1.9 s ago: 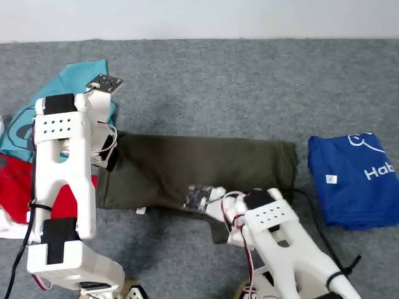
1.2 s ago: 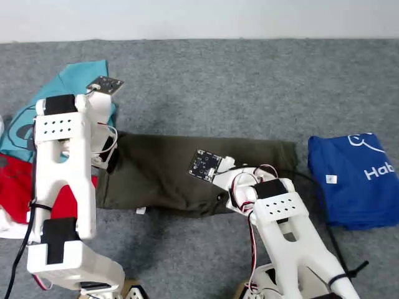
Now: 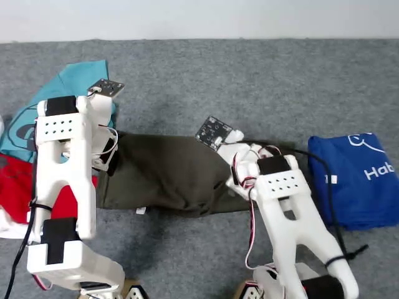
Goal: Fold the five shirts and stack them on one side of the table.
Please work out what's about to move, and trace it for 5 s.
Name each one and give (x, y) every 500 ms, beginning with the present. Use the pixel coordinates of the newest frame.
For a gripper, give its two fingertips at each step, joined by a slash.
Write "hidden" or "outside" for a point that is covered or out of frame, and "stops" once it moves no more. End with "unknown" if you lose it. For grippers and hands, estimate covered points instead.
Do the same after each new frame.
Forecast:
dark olive shirt: (195, 173) (195, 173) (195, 173) (195, 173) (194, 173) (193, 173) (193, 173) (195, 173) (197, 173) (206, 172) (220, 172)
left gripper: (112, 175)/(108, 173) (112, 175)/(108, 173) (112, 175)/(108, 173) (111, 173)/(108, 171) (117, 166)/(98, 166) (123, 168)/(98, 170) (120, 177)/(99, 178) (121, 175)/(107, 175) (121, 174)/(115, 173) (147, 172)/(143, 171) (189, 169)/(185, 167)
right gripper: (239, 184)/(249, 171) (253, 185)/(261, 175) (257, 175)/(263, 168) (261, 183)/(266, 178) (264, 187)/(268, 183) (264, 191)/(267, 187) (264, 191)/(267, 187) (264, 191)/(267, 187) (264, 191)/(267, 187) (279, 190)/(283, 187) (303, 188)/(307, 186)

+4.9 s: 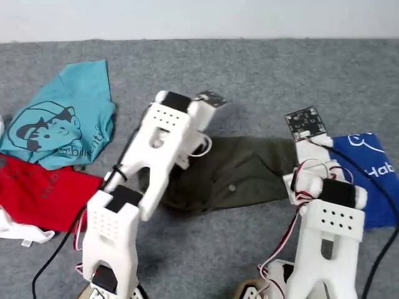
dark olive shirt: (218, 172) (231, 172) (239, 171) (238, 170) (229, 168) (213, 167) stops
left gripper: (184, 169)/(180, 168) (220, 166)/(217, 164) (246, 164)/(243, 161) (241, 155)/(238, 152) (203, 136)/(199, 134) (152, 134)/(148, 133) (143, 135)/(139, 134) stops
right gripper: (302, 188)/(306, 186) (309, 189)/(313, 187) (320, 191)/(324, 190) (325, 194)/(330, 193) (277, 197)/(281, 194) (237, 196)/(240, 193) (219, 200)/(222, 196) (214, 194)/(217, 190) (211, 186)/(214, 182) (210, 195)/(213, 192) (207, 198)/(211, 195)

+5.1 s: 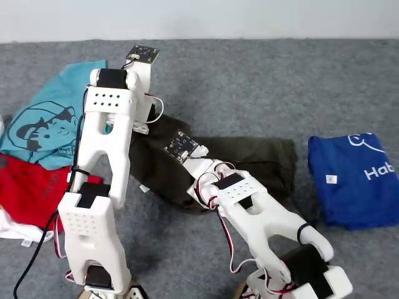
dark olive shirt: (210, 166) (210, 166) (210, 166) (210, 166) (222, 169) (235, 172) (239, 173) stops
left gripper: (143, 135)/(139, 134) (143, 135)/(139, 134) (143, 135)/(139, 134) (143, 135)/(139, 134) (191, 146)/(187, 145) (239, 158)/(235, 155) (244, 150)/(234, 144) (186, 148)/(177, 144) (148, 154)/(143, 153) (141, 156)/(137, 155) (141, 156)/(137, 155)
right gripper: (207, 199)/(210, 195) (207, 200)/(211, 196) (207, 197)/(210, 193) (207, 193)/(210, 189) (257, 192)/(261, 190) (307, 191)/(312, 190) (330, 190)/(335, 190) (300, 181)/(305, 178) (260, 161)/(267, 155) (234, 146)/(244, 135) (227, 153)/(237, 142)

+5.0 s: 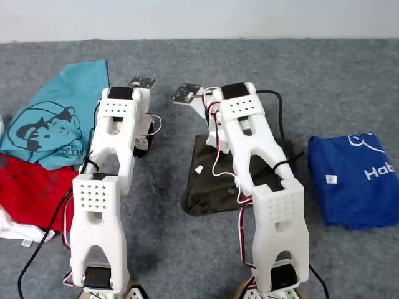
right gripper: (227, 153)/(237, 142) (228, 153)/(231, 148) (243, 166)/(246, 162) (258, 180)/(262, 176) (274, 198)/(277, 194) (264, 184)/(274, 173) (228, 153)/(238, 141) (223, 148)/(234, 136) (224, 149)/(234, 138) (226, 151)/(234, 141) (220, 155)/(225, 149)

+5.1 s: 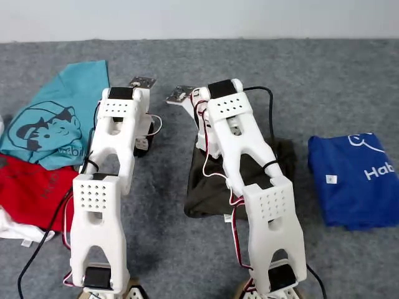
right gripper: (218, 156)/(223, 151) (224, 153)/(228, 149) (236, 164)/(240, 161) (258, 197)/(261, 193) (268, 212)/(274, 206) (256, 204)/(265, 195) (254, 207)/(262, 198) (269, 201)/(276, 194) (268, 163)/(276, 157) (276, 150)/(287, 143) (276, 156)/(284, 150)

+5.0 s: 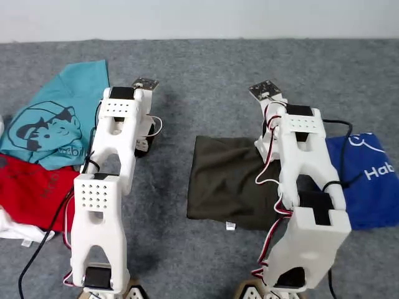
dark olive shirt: (242, 182) (247, 174) (250, 169) (251, 169) (251, 169) (251, 168) (252, 165) stops
right gripper: (276, 156)/(284, 150) (277, 144)/(283, 140) (281, 138)/(287, 134) (285, 139)/(293, 134) (285, 137)/(293, 132) (285, 136)/(289, 133) (284, 131)/(289, 128) (286, 138)/(292, 134) (283, 163)/(290, 158) (282, 176)/(287, 171) (280, 183)/(285, 178)

